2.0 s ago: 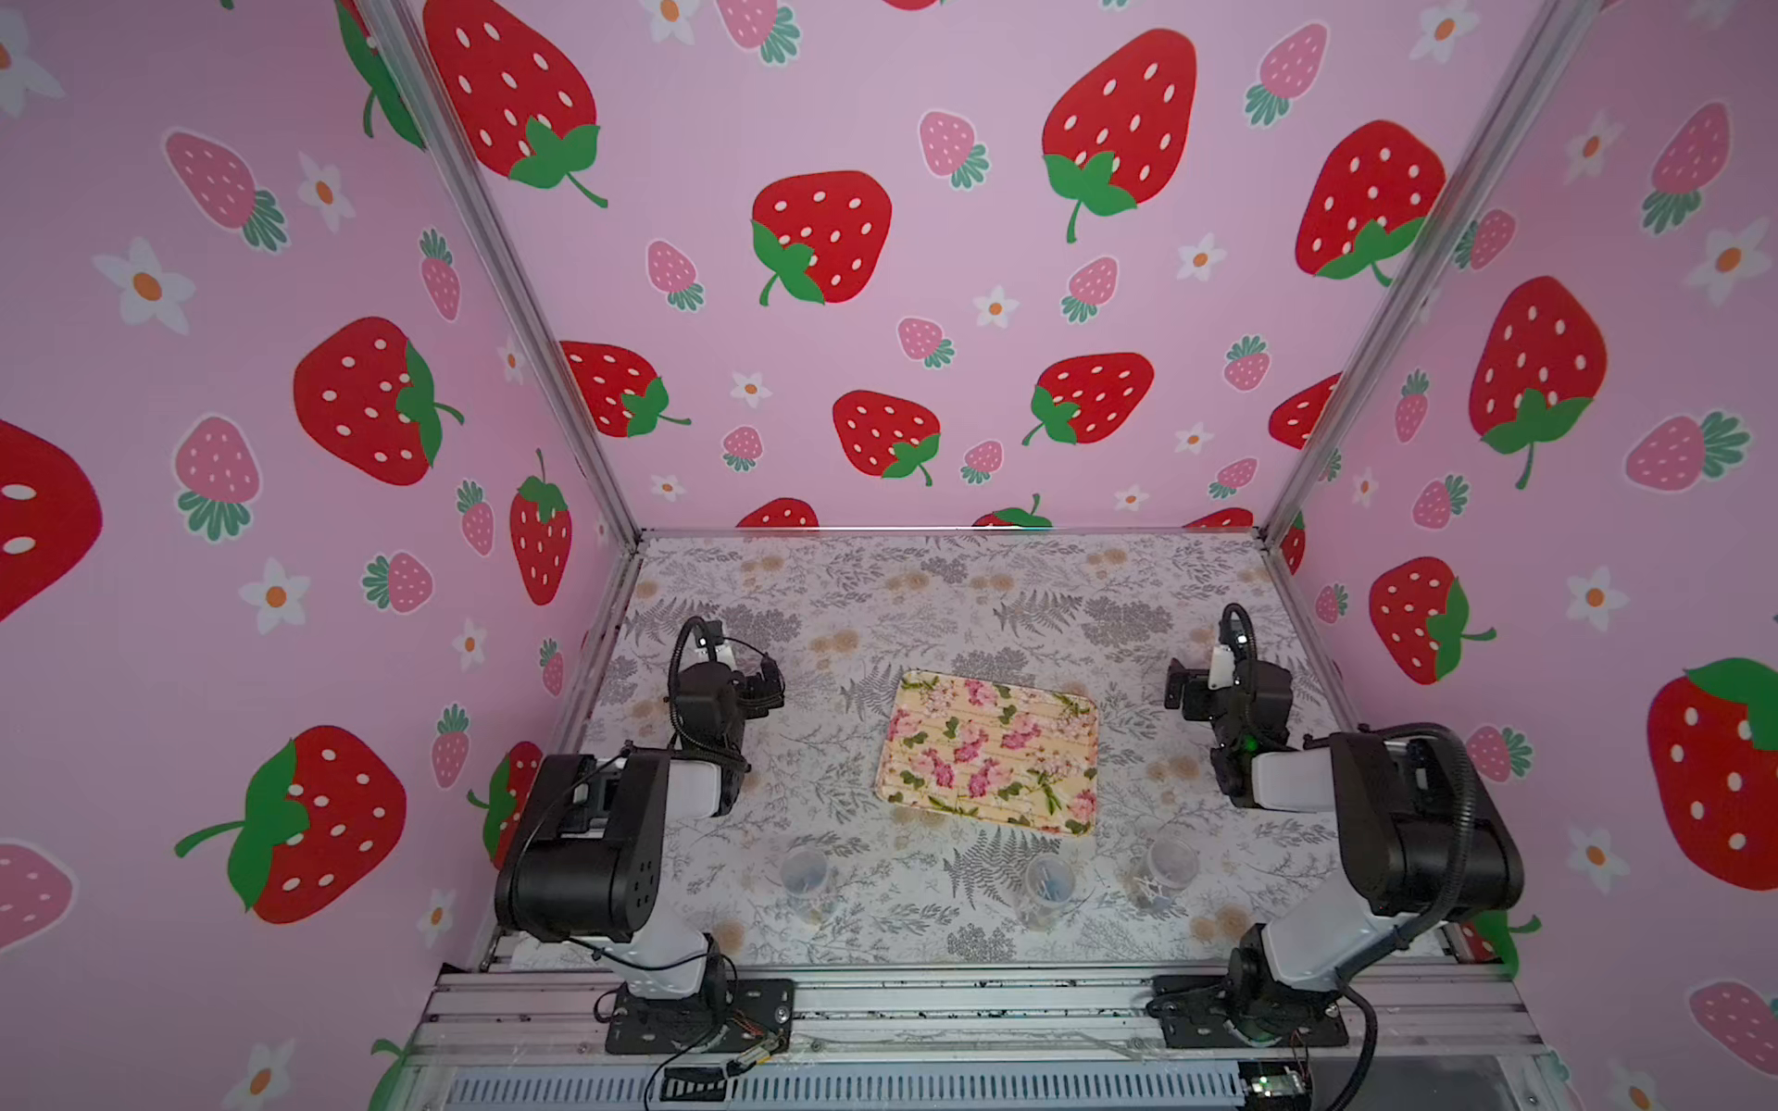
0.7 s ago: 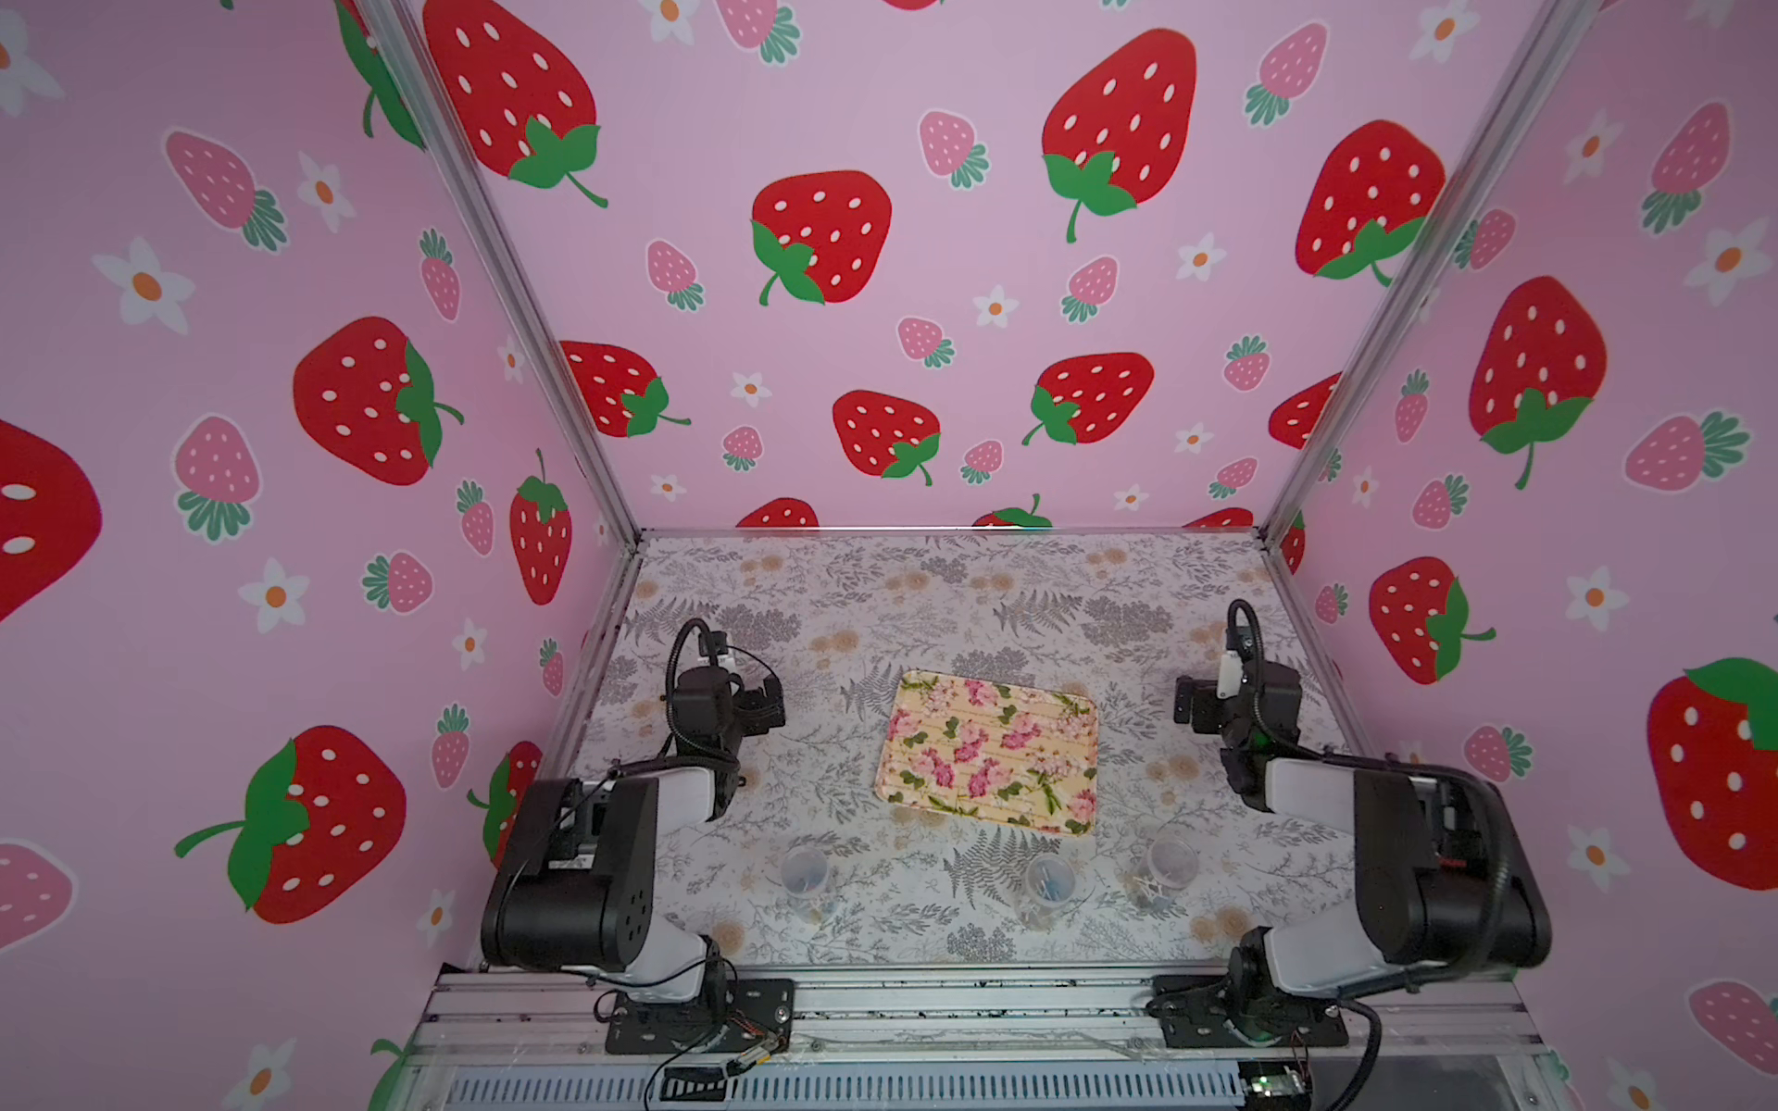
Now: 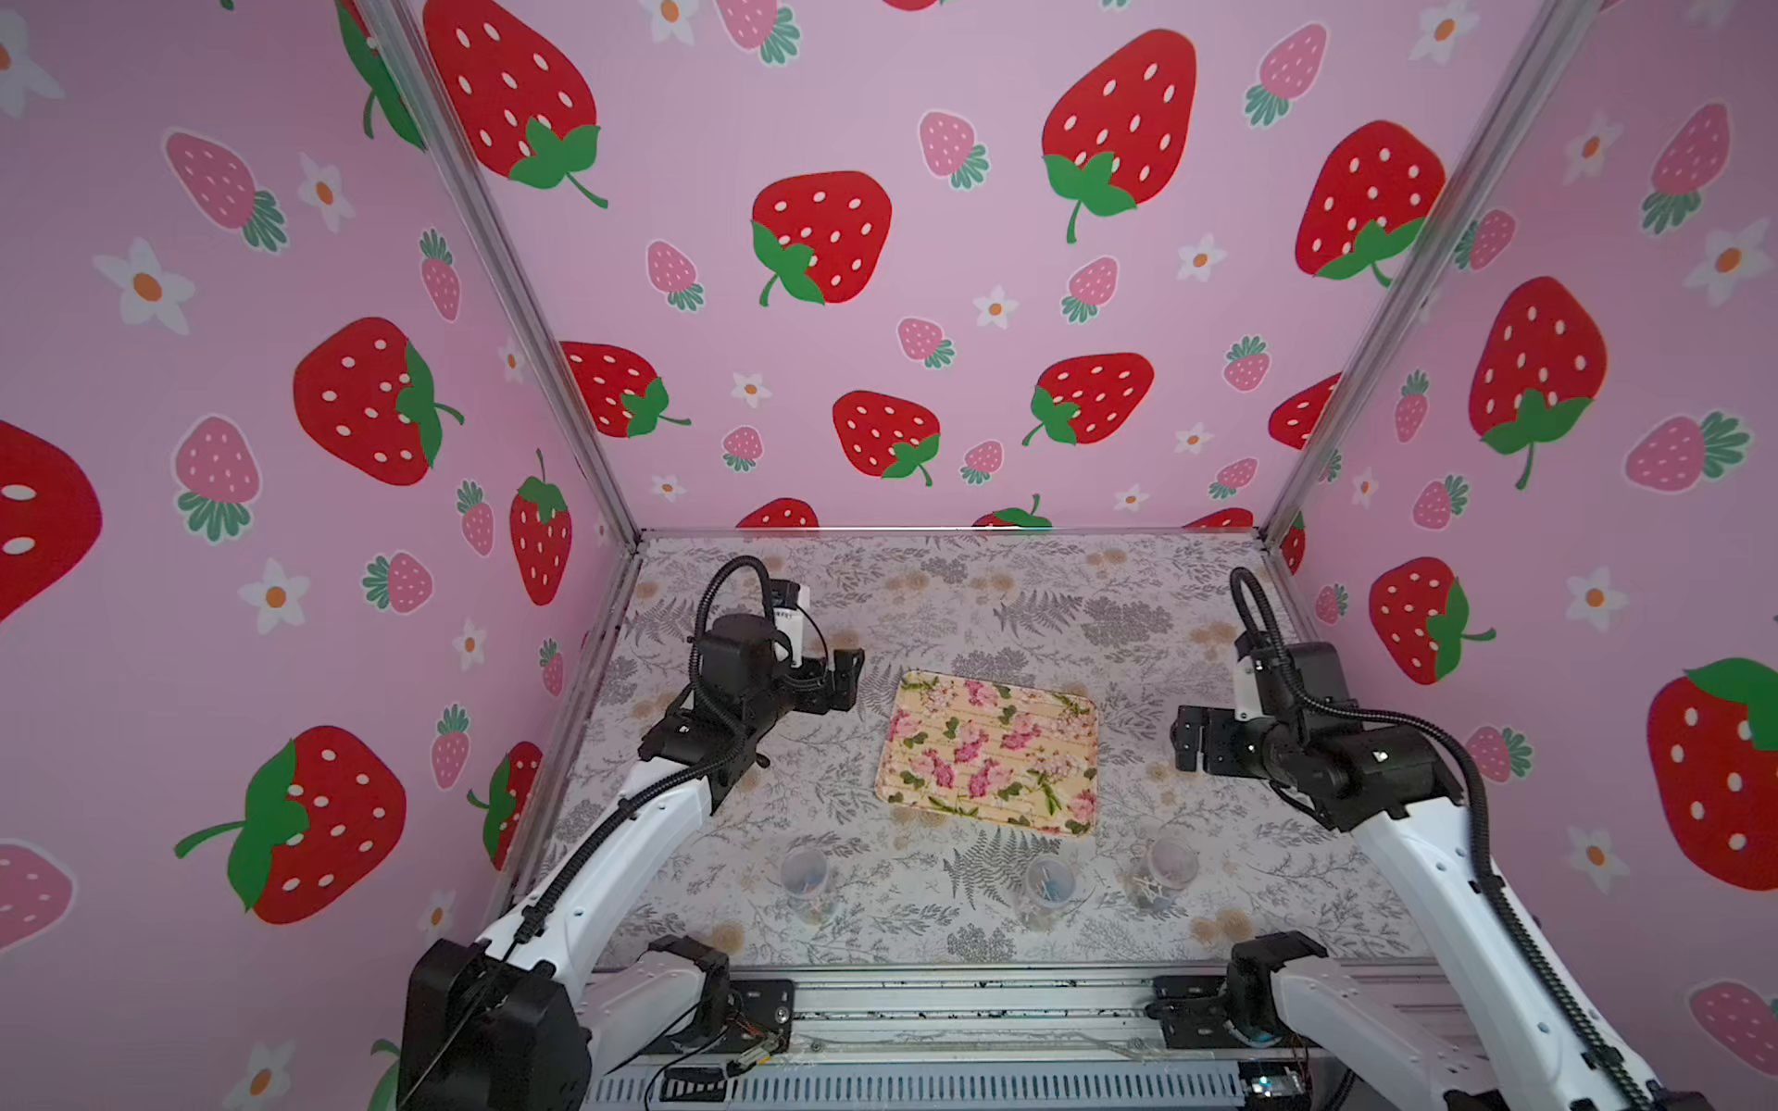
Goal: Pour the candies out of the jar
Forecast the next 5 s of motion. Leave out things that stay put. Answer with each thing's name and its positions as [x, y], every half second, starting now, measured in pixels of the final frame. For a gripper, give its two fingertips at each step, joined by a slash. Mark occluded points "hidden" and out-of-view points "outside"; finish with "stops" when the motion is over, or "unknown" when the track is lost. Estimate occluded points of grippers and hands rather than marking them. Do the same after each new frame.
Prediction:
clear plastic candy jar: [1164, 872] [1164, 872] [1164, 872] [1164, 872] [1164, 872] [1164, 872] [1164, 872] [1157, 851] [1150, 830] [1014, 667] [978, 669]
robot's left gripper: [797, 648]/[862, 655] [857, 686]/[917, 701] [865, 688]/[925, 702] [871, 688]/[930, 701] [876, 690]/[935, 704] [884, 696]/[942, 711] [889, 699]/[946, 714] [889, 700]/[947, 714] [902, 699]/[956, 720] [934, 669]/[967, 726] [945, 650]/[962, 714]
robot's right gripper: [1175, 731]/[1257, 739] [1169, 805]/[1252, 817] [1160, 833]/[1239, 846] [1155, 854]/[1222, 863] [1136, 848]/[1195, 854] [1149, 854]/[1213, 861] [1153, 866]/[1220, 874] [1162, 878]/[1212, 882] [1143, 825]/[1189, 827] [1025, 660]/[1056, 652] [999, 660]/[1017, 648]

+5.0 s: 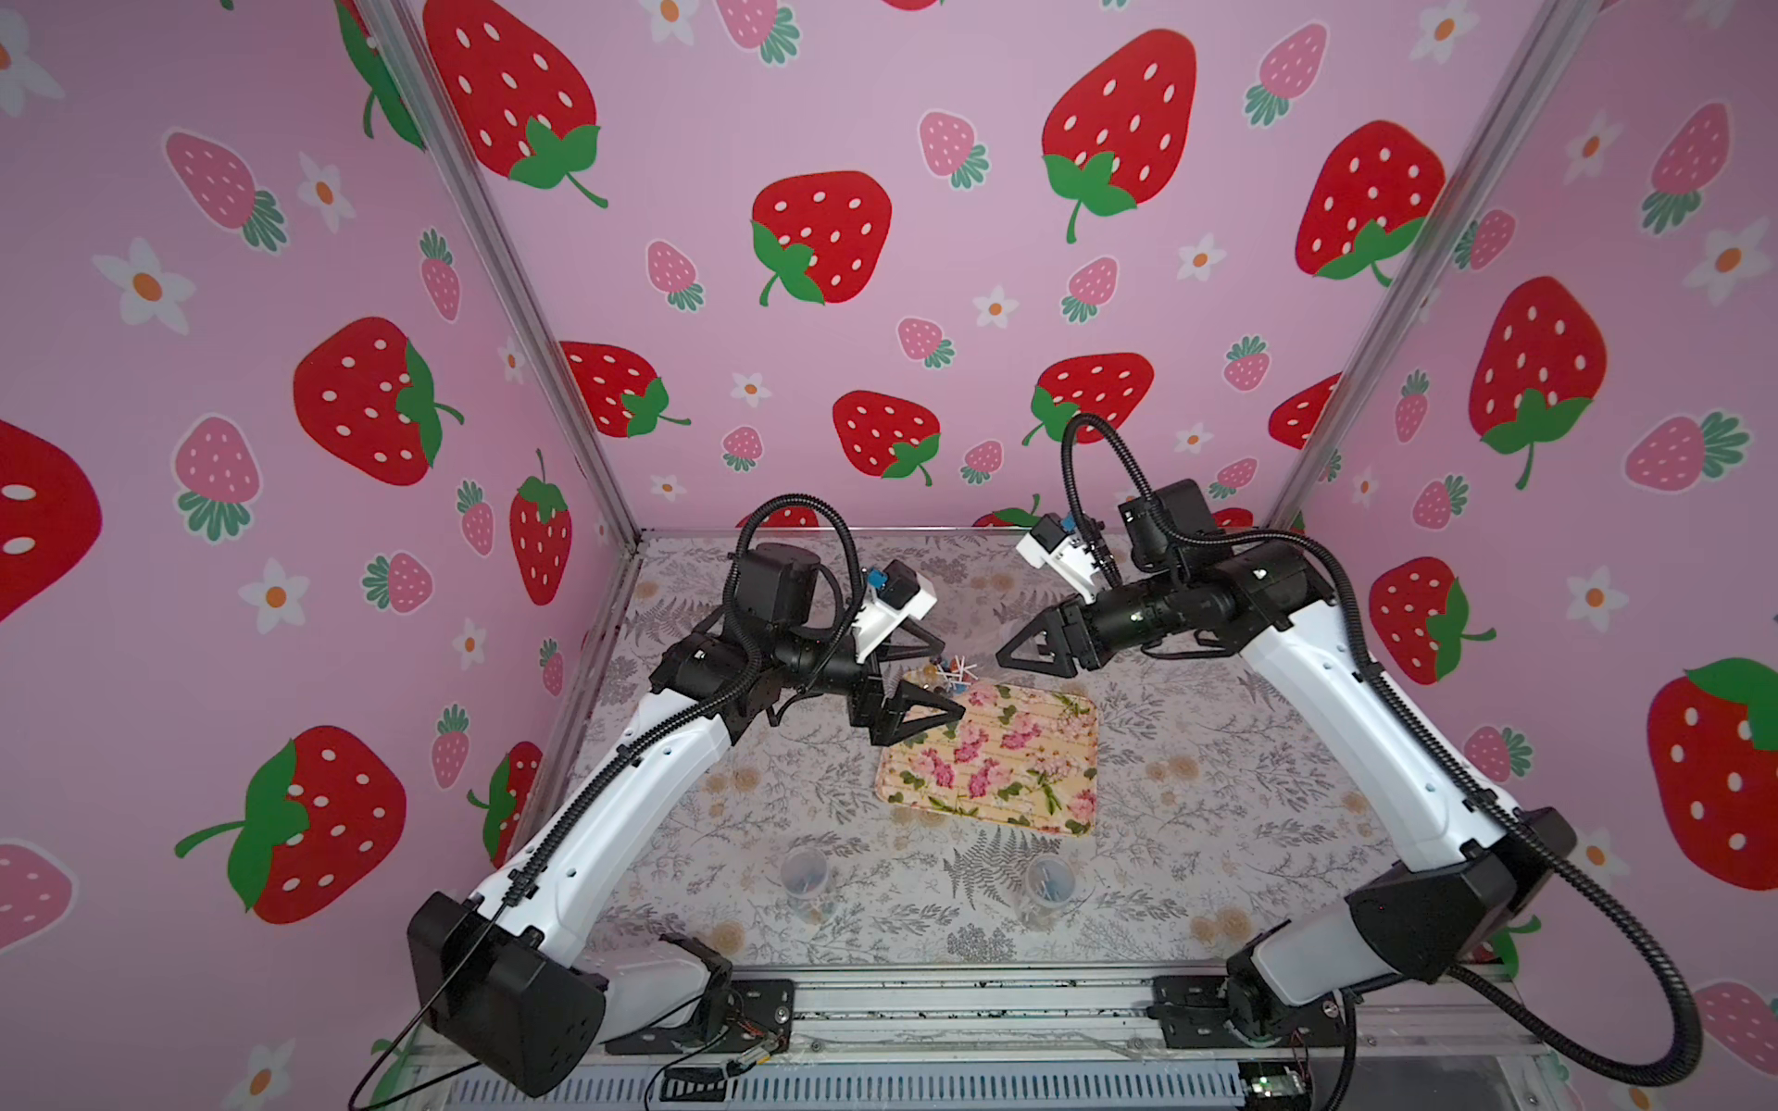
robot's left gripper: [945, 650]/[962, 714] [956, 665]/[967, 729] [969, 690]/[975, 728] [975, 694]/[982, 729] [979, 695]/[988, 730] [972, 689]/[987, 720] stops
robot's right gripper: [999, 660]/[1017, 648] [991, 671]/[1004, 657] [988, 671]/[999, 657] [990, 671]/[1000, 656] [980, 658]/[998, 636] [1001, 622]/[1045, 603] [969, 606]/[1011, 596] [962, 612]/[999, 603] [960, 614]/[982, 608] [957, 625]/[979, 614] [957, 632]/[979, 618]

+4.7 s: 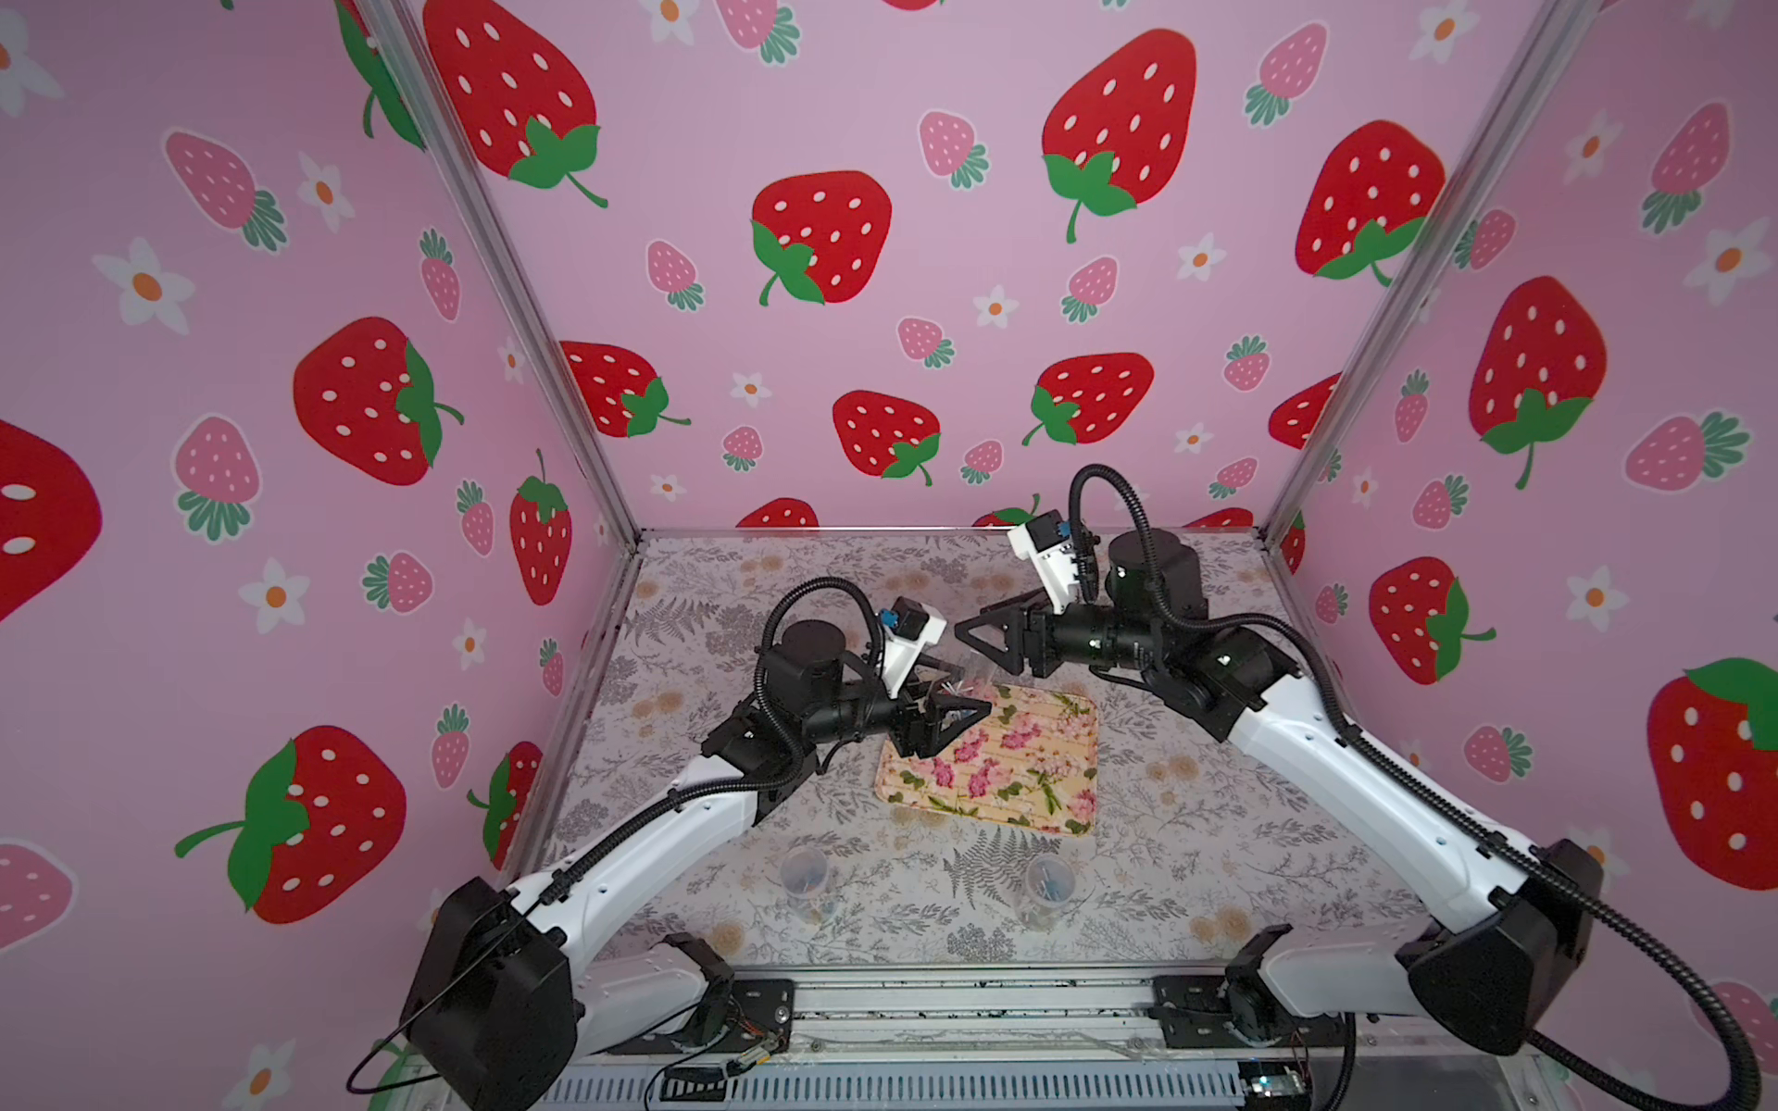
robot's right gripper: [957, 630]/[979, 617] [957, 632]/[979, 617] [970, 634]/[976, 607] [983, 640]/[973, 597] [998, 618]/[1011, 563] [978, 623]/[1017, 597] [958, 631]/[994, 610] [953, 622]/[978, 605] [960, 621]/[975, 601] [970, 624]/[967, 592] [971, 626]/[965, 563]

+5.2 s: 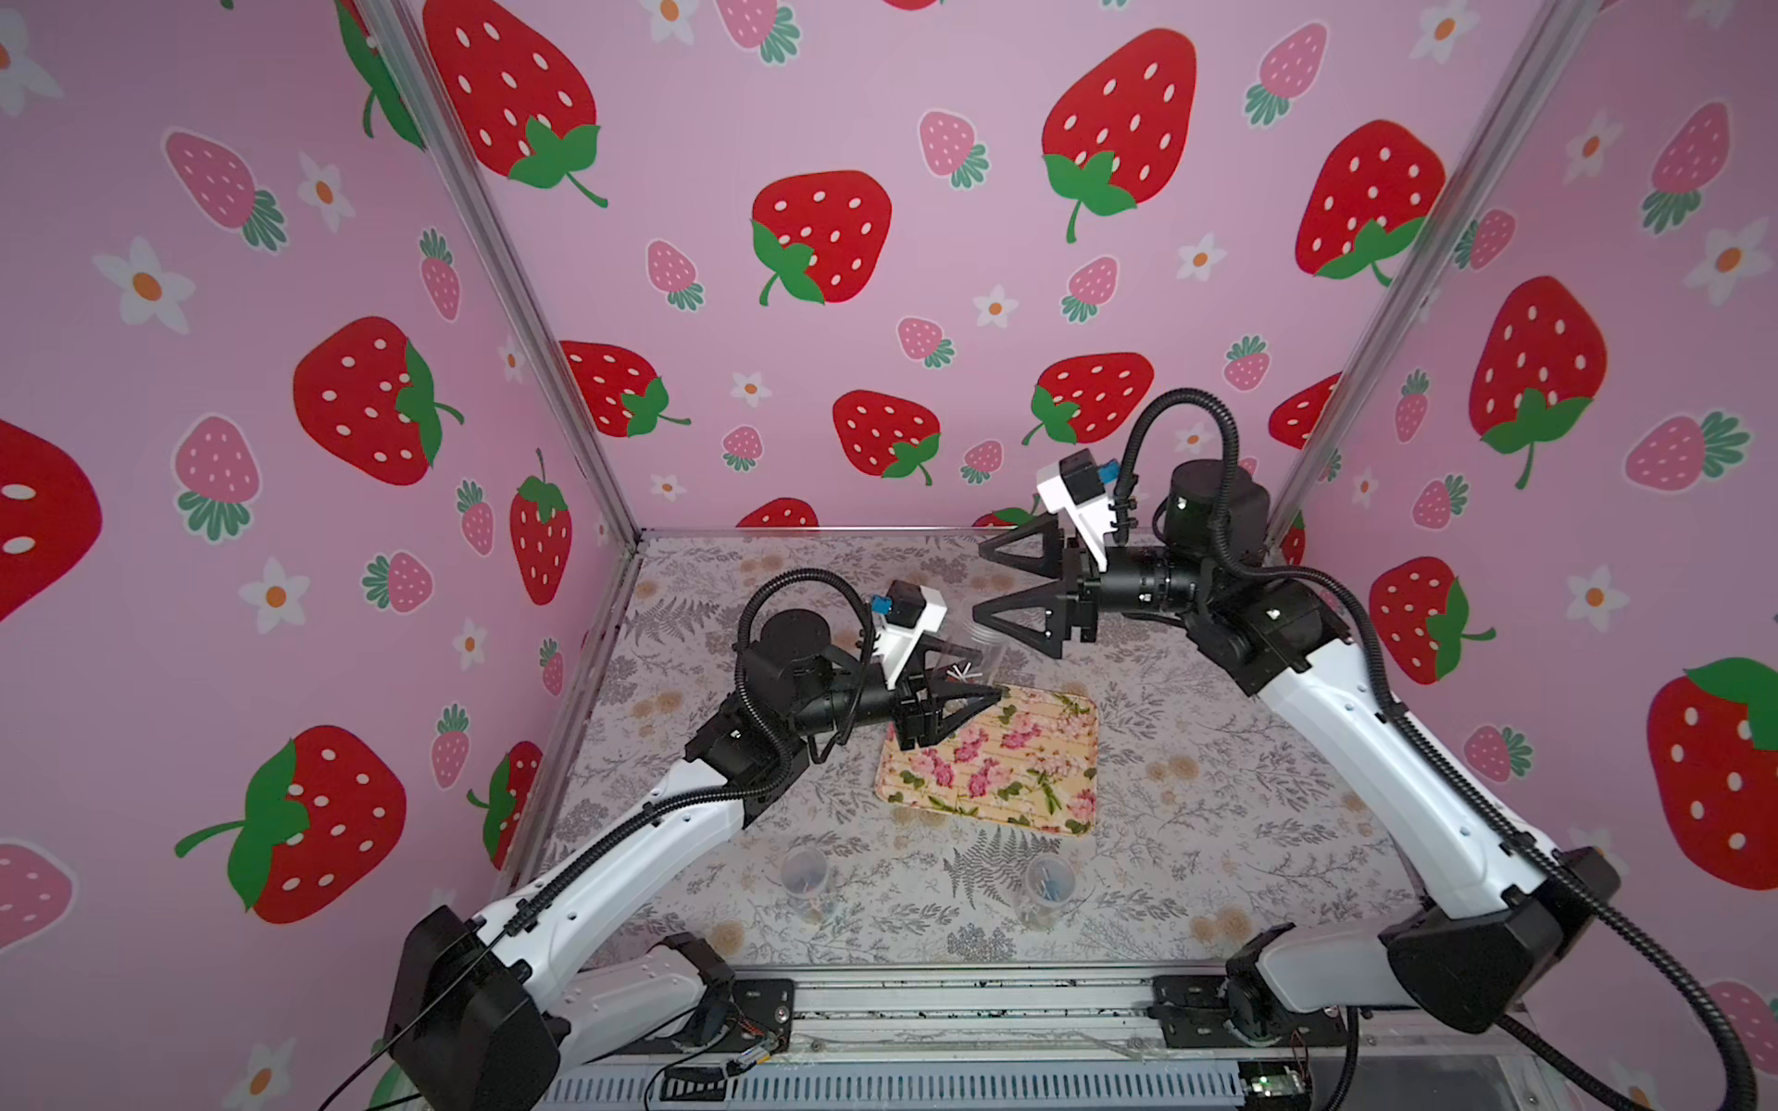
robot's right gripper: [976, 611]/[982, 552] [983, 601]/[1024, 574] [954, 619]/[992, 599] [956, 622]/[979, 603] [963, 627]/[962, 594] [965, 636]/[954, 575] [993, 605]/[1010, 548] [965, 621]/[1002, 589] [949, 630]/[975, 608] [954, 624]/[966, 599] [957, 621]/[953, 589]

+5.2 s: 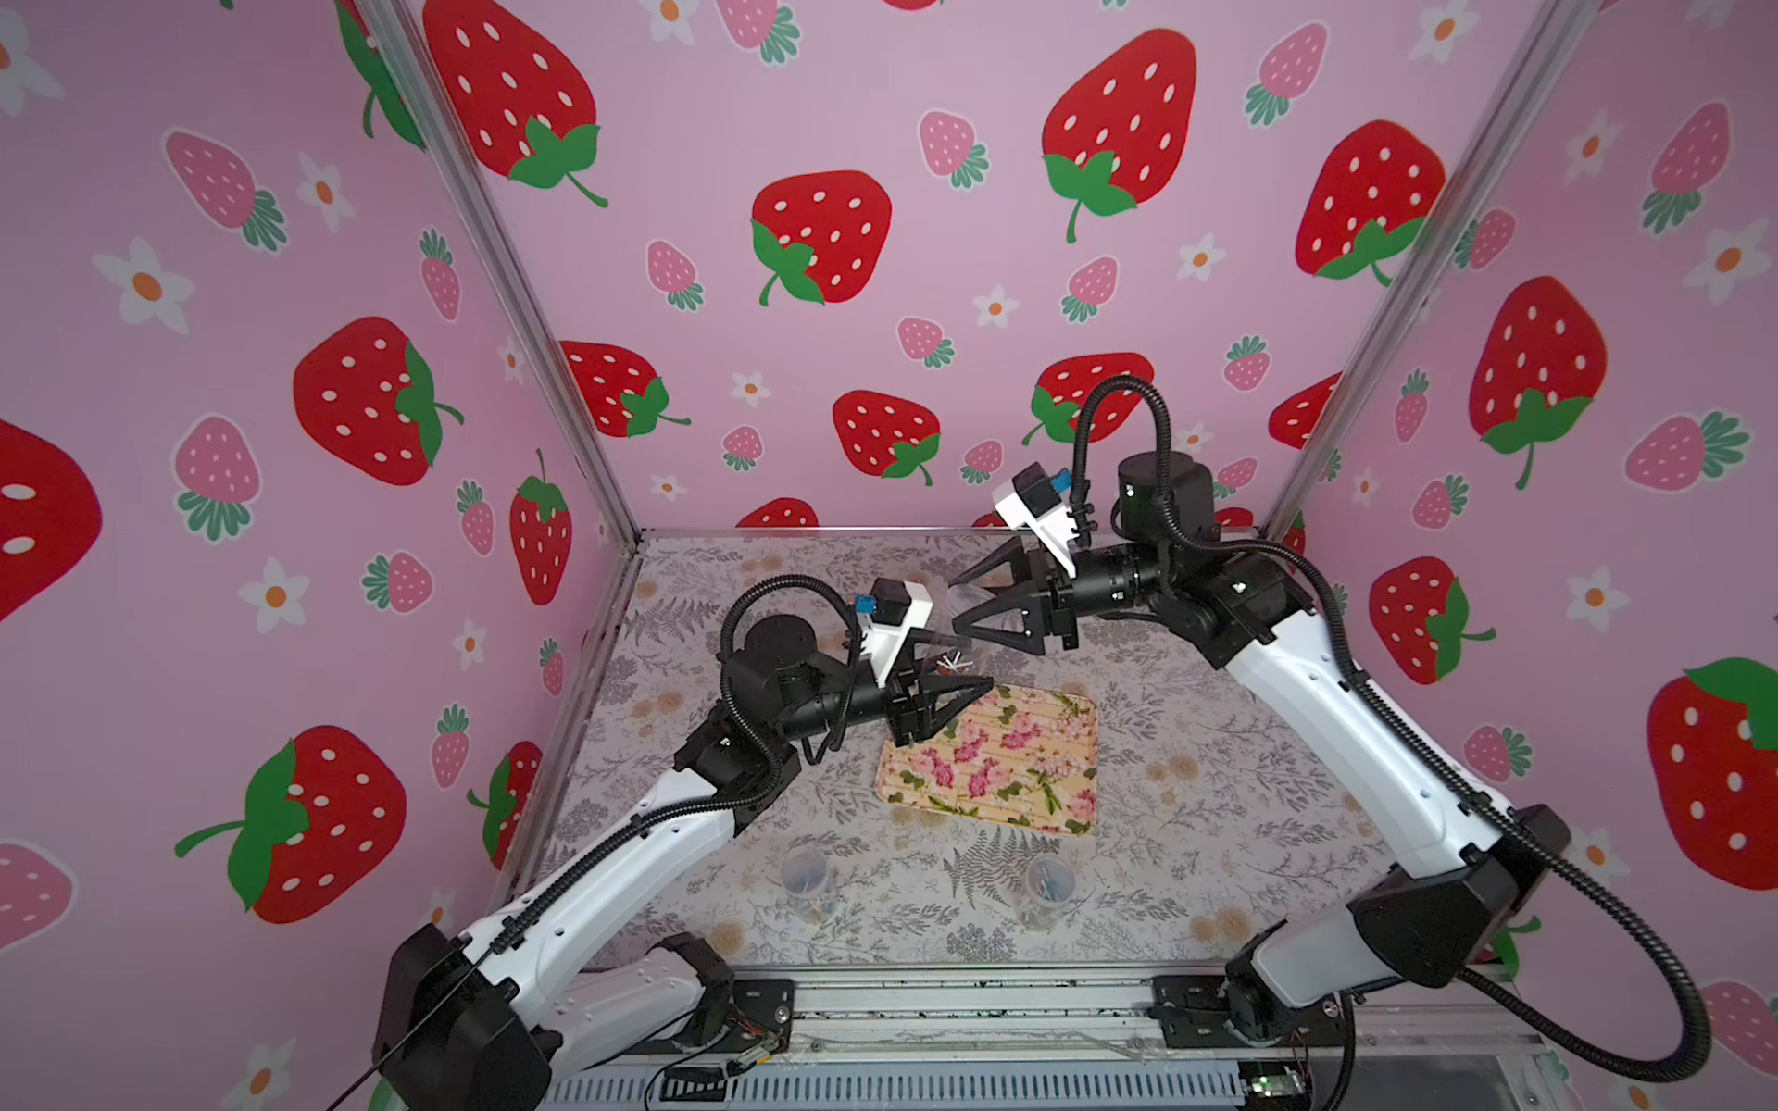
robot's right gripper: [957, 624]/[953, 588] [988, 616]/[996, 547] [986, 614]/[1020, 580] [965, 607]/[998, 580] [957, 609]/[985, 580] [958, 621]/[981, 600] [959, 630]/[974, 606] [969, 624]/[965, 589] [971, 630]/[964, 573] [995, 597]/[1019, 551] [967, 619]/[1006, 592]

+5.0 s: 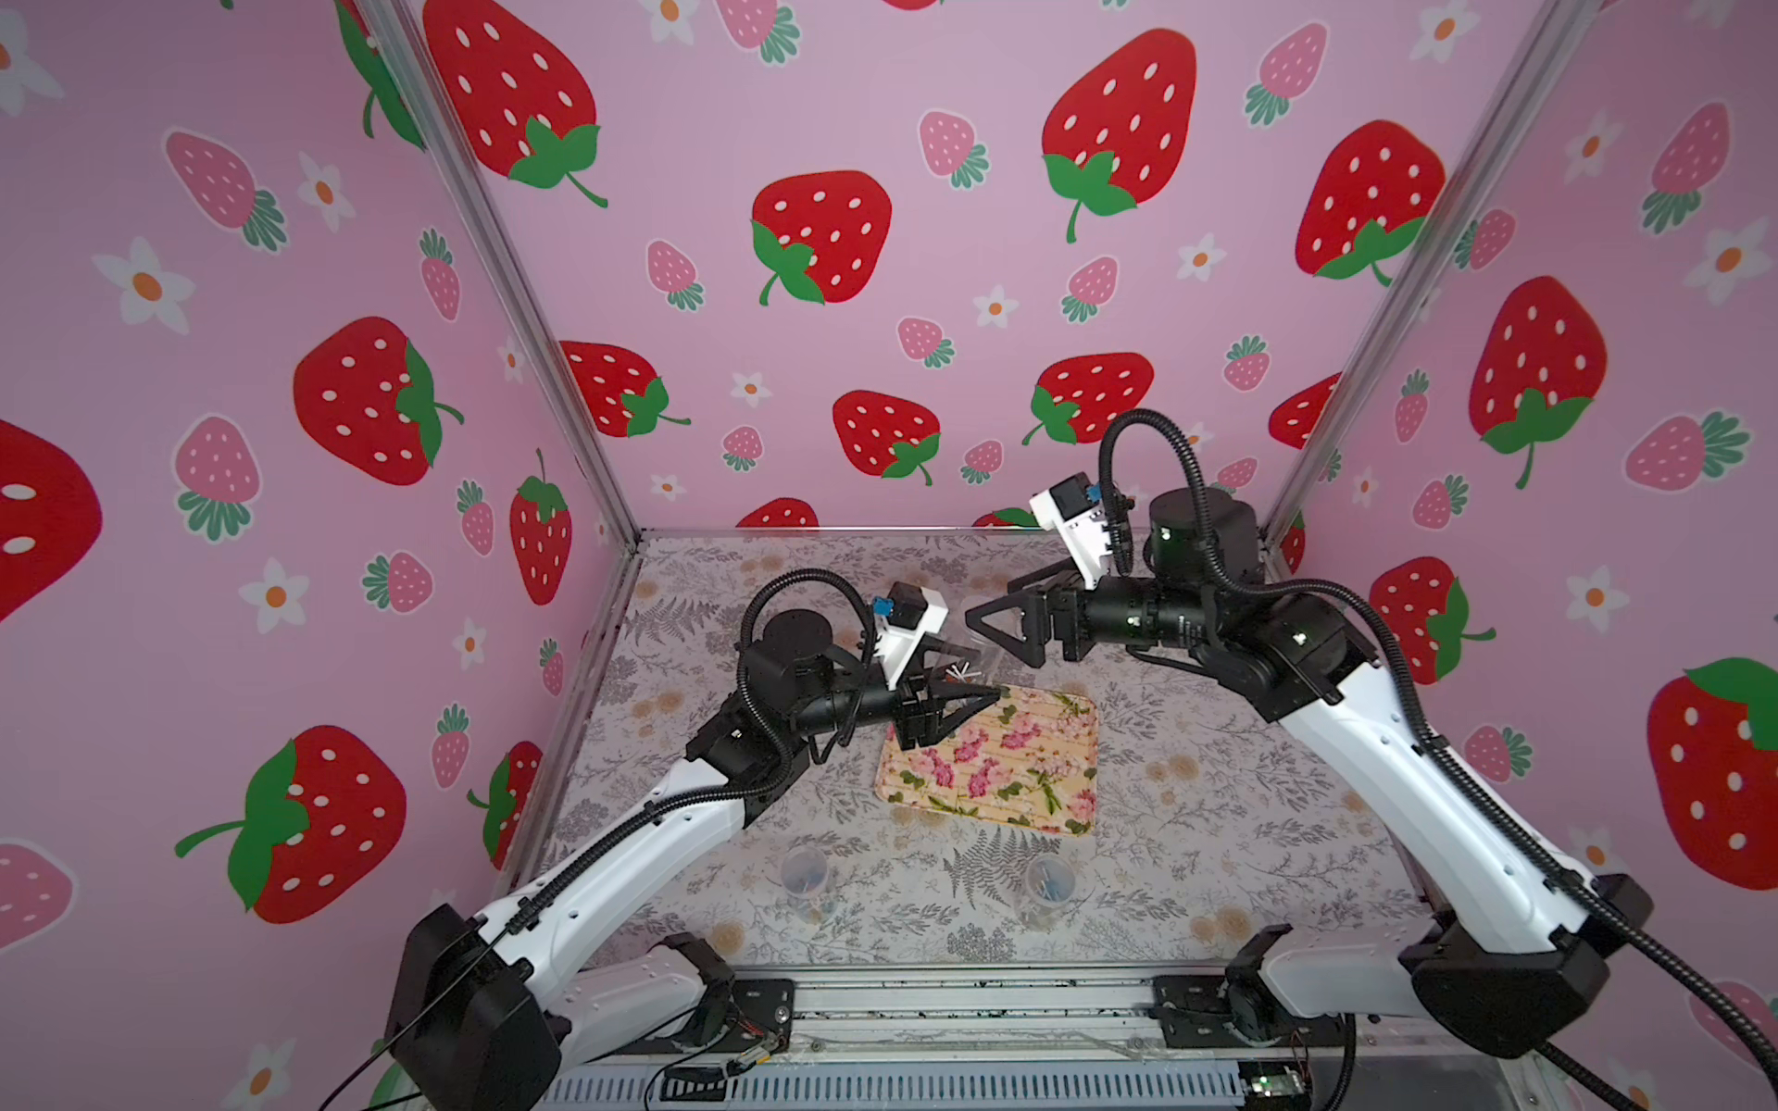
clear plastic candy jar: [972, 655] [970, 647] [967, 639] [964, 630] [971, 641] [965, 635] [950, 617] [950, 617] [950, 618] [956, 626] [965, 636]
robot's left gripper: [981, 659]/[998, 693] [980, 658]/[997, 692] [979, 650]/[997, 685] [977, 639]/[995, 674] [982, 649]/[999, 684] [976, 641]/[996, 676] [956, 616]/[984, 648] [959, 615]/[987, 647] [961, 617]/[989, 649] [973, 632]/[995, 670] [982, 642]/[1000, 682]
robot's right gripper: [967, 619]/[1006, 592] [960, 624]/[985, 604] [961, 619]/[971, 594] [961, 613]/[957, 581] [967, 623]/[962, 581] [980, 606]/[991, 550] [969, 594]/[1017, 558] [941, 595]/[991, 561] [937, 591]/[966, 566] [962, 610]/[964, 574] [972, 623]/[964, 582]

